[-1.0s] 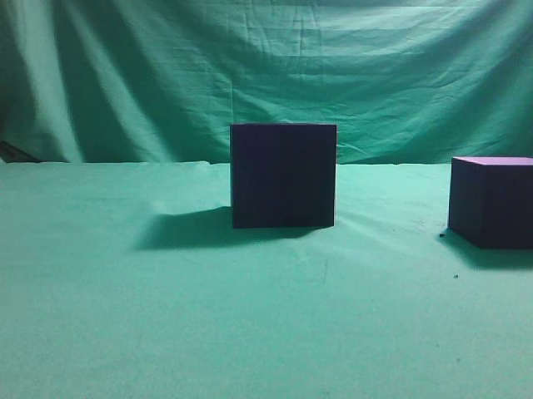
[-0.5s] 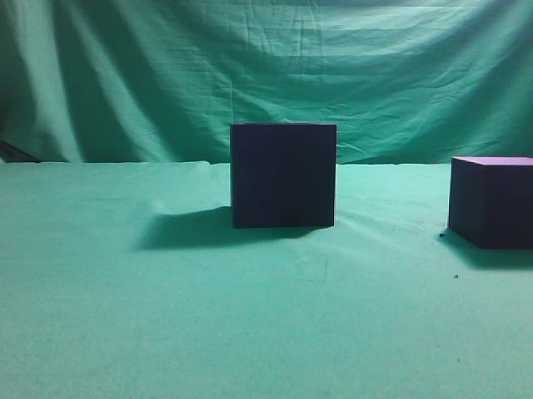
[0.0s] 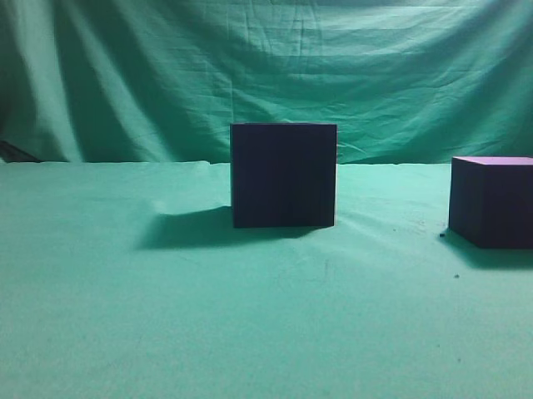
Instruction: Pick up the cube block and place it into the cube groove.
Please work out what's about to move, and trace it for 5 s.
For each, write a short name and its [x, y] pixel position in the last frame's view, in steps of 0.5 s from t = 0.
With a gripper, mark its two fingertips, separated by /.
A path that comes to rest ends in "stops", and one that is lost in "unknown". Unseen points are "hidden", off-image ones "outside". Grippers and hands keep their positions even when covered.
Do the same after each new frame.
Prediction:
small purple cube: [505, 202] [505, 202] [505, 202] [505, 202] [505, 202] [506, 202] [487, 154] [398, 14] [310, 41] [284, 63] [287, 82]
black robot gripper: outside outside outside outside [460, 130]/[531, 126] [449, 187]/[531, 182] [443, 150]/[515, 143] [356, 14]/[434, 7] [267, 38]/[343, 32] [242, 59]/[315, 54] [247, 79]/[316, 74]

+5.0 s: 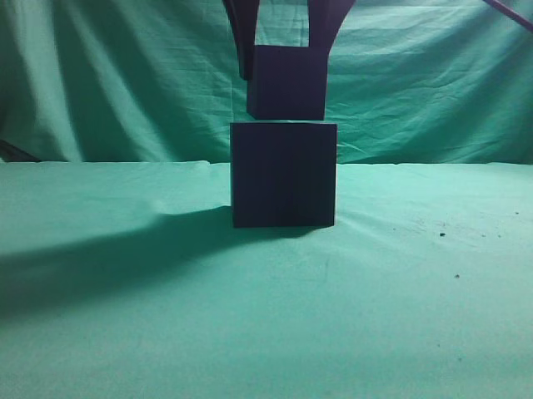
black robot gripper: [247, 79]/[316, 74] [241, 86]/[312, 81] [232, 89]/[312, 86] [221, 91]/[315, 89] outside outside outside outside outside outside outside

